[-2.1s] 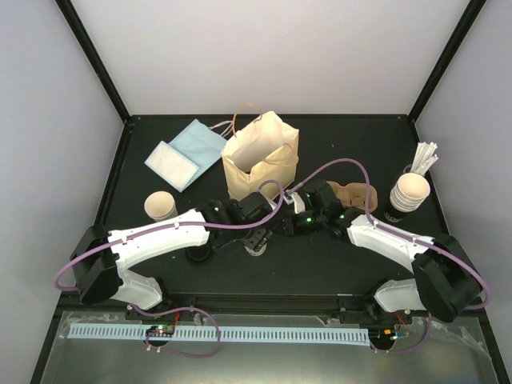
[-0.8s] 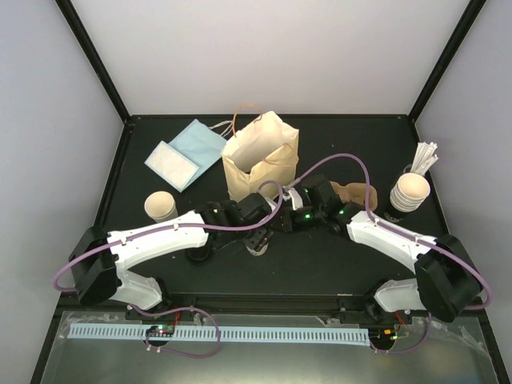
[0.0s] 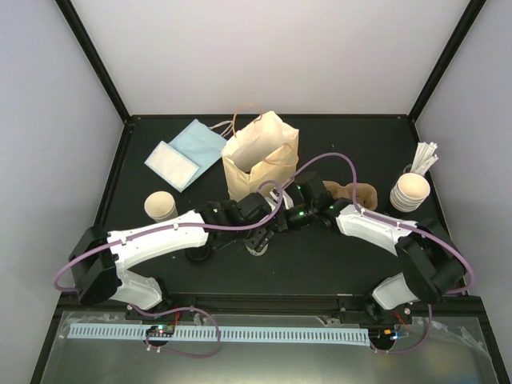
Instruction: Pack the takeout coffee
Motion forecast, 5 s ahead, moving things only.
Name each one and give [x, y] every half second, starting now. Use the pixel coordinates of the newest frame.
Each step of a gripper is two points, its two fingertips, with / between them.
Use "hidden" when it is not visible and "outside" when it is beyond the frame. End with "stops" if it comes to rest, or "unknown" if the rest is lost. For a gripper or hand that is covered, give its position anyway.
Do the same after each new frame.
robot's left gripper: [249, 222]/[268, 239] [243, 217]/[267, 238] [234, 227]/[257, 247] [238, 227]/[260, 247] [243, 226]/[263, 245] [245, 226]/[263, 244] [247, 220]/[266, 239] stops
robot's right gripper: [260, 229]/[260, 229] [260, 229]/[260, 229] [260, 229]/[260, 229] [260, 229]/[260, 229] [260, 230]/[260, 230] [261, 230]/[261, 230] [260, 230]/[260, 230] [258, 224]/[258, 224] [260, 221]/[260, 221] [267, 222]/[267, 222] [267, 222]/[267, 222]

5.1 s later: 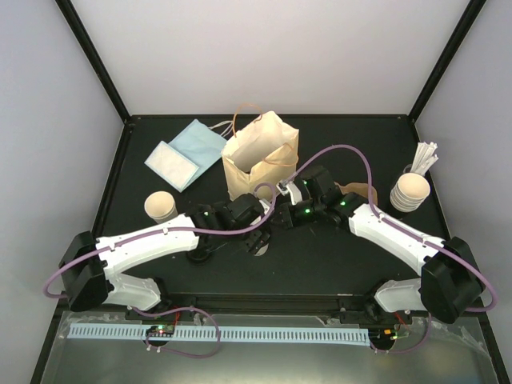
robot's right gripper: [267, 222]/[267, 222] [268, 221]/[268, 221] [270, 226]/[270, 226] [262, 231]/[262, 231] [254, 233]/[254, 233] [253, 232]/[253, 232] [254, 229]/[254, 229] [256, 220]/[256, 220] [259, 223]/[259, 223] [258, 232]/[258, 232] [260, 229]/[260, 229]

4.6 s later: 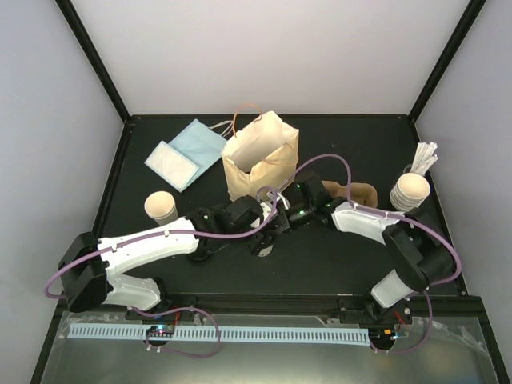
robot's left gripper: [254, 225]/[270, 242] [254, 226]/[269, 242] [254, 226]/[270, 242] [249, 219]/[272, 240] [229, 197]/[257, 213] [190, 189]/[222, 195] [181, 192]/[213, 199] stops
robot's right gripper: [258, 231]/[258, 231] [261, 236]/[261, 236] [268, 222]/[268, 222] [282, 219]/[284, 219] [268, 223]/[289, 210] [256, 233]/[280, 213] [248, 238]/[274, 220] [249, 242]/[274, 225] stops

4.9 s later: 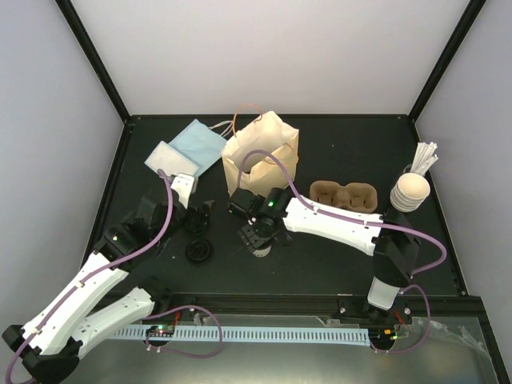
cream paper bag: [260, 163] [260, 163] [260, 163] [260, 163] [259, 163] [254, 163] [252, 174] [258, 184] [259, 197] [260, 210] [261, 223]
white cup with black lid: [260, 240] [262, 216] [282, 211] [285, 220] [286, 216] [292, 201] [301, 194] [293, 198] [287, 214] [280, 229] [276, 242]
black-lidded coffee cup: hidden hidden hidden hidden hidden [241, 181] [237, 192] [241, 199] [241, 206] [241, 214] [241, 222]
brown cardboard cup carrier: hidden hidden hidden hidden hidden [252, 174] [250, 182] [254, 186] hidden hidden hidden
robot's left gripper: [183, 193]/[214, 203] [182, 174]/[214, 180] [211, 144]/[239, 151] [221, 127]/[246, 140] [235, 129]/[244, 134] [236, 131]/[236, 131] [239, 151]/[239, 151] [250, 165]/[250, 165] [255, 176]/[255, 176] [255, 194]/[255, 194] [257, 211]/[257, 211]
robot's right gripper: [250, 241]/[270, 227] [258, 219]/[280, 205] [284, 219]/[306, 204] [284, 226]/[305, 210] [288, 222]/[308, 206] [297, 208]/[319, 191] [308, 205]/[331, 188] [298, 206]/[318, 188] [294, 210]/[313, 190] [292, 224]/[307, 202] [285, 261]/[290, 235]

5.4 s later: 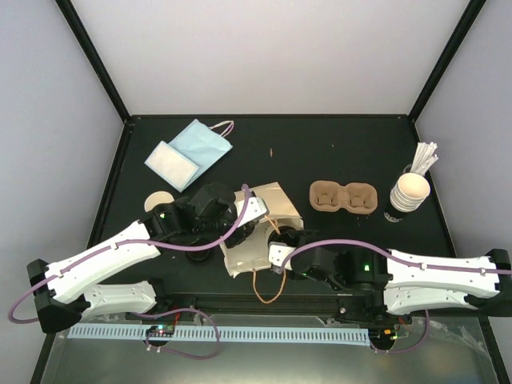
cream paper bag: [261, 230] [264, 232] [266, 233] [268, 235] [271, 237] [273, 238] [274, 237] stops
black-lidded coffee cup: [239, 229] [242, 230] [244, 231] [246, 232] [248, 234] [250, 234] stops
robot's left gripper: [257, 222]/[257, 222] [261, 220]/[261, 220] [262, 224]/[262, 224] [264, 227]/[264, 227] [268, 228]/[268, 228] [269, 226]/[269, 226] [268, 224]/[268, 224] [267, 225]/[267, 225] [269, 226]/[269, 226] [271, 225]/[271, 225] [273, 224]/[273, 224]
robot's right gripper: [285, 256]/[289, 232] [277, 254]/[279, 231] [278, 254]/[278, 232] [282, 248]/[283, 227] [282, 243]/[284, 222] [279, 244]/[282, 223] [283, 244]/[287, 223] [284, 239]/[290, 219] [283, 240]/[289, 220] [282, 234]/[289, 215] [282, 235]/[289, 215]

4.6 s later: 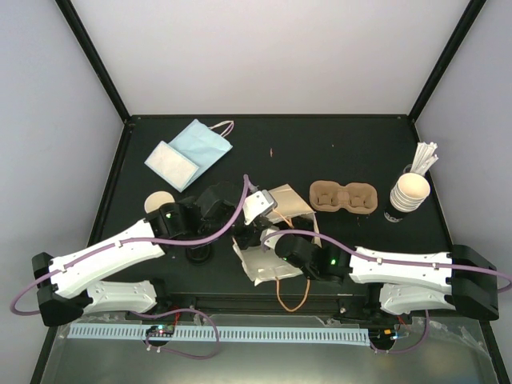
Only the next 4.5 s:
cream paper bag: [275, 234] [278, 238] [280, 250] [278, 245] [275, 242] [274, 242] [268, 242] [264, 242] [258, 243] [252, 244]
white cup with black lid: hidden hidden hidden hidden [291, 247] [290, 246] [286, 245] [282, 244] [276, 245] [270, 245]
black-lidded coffee cup: [251, 234] [254, 238] [261, 254] [262, 261] [259, 255] [258, 254] [256, 253] [252, 253] [246, 253] [240, 253]
robot's left gripper: [271, 225]/[271, 225] [273, 224]/[273, 224] [276, 226]/[276, 226] [268, 219]/[268, 219] [268, 214]/[268, 214] [266, 212]/[266, 212] [255, 217]/[260, 220] [245, 214]/[245, 214] [229, 211]/[229, 211] [228, 210]/[228, 210]
robot's right gripper: [282, 234]/[289, 214] [283, 237]/[289, 216] [289, 252]/[294, 228] [287, 257]/[292, 234] [284, 253]/[290, 231] [283, 252]/[289, 231] [281, 252]/[286, 230] [276, 250]/[282, 229] [263, 251]/[270, 230] [264, 251]/[272, 230]

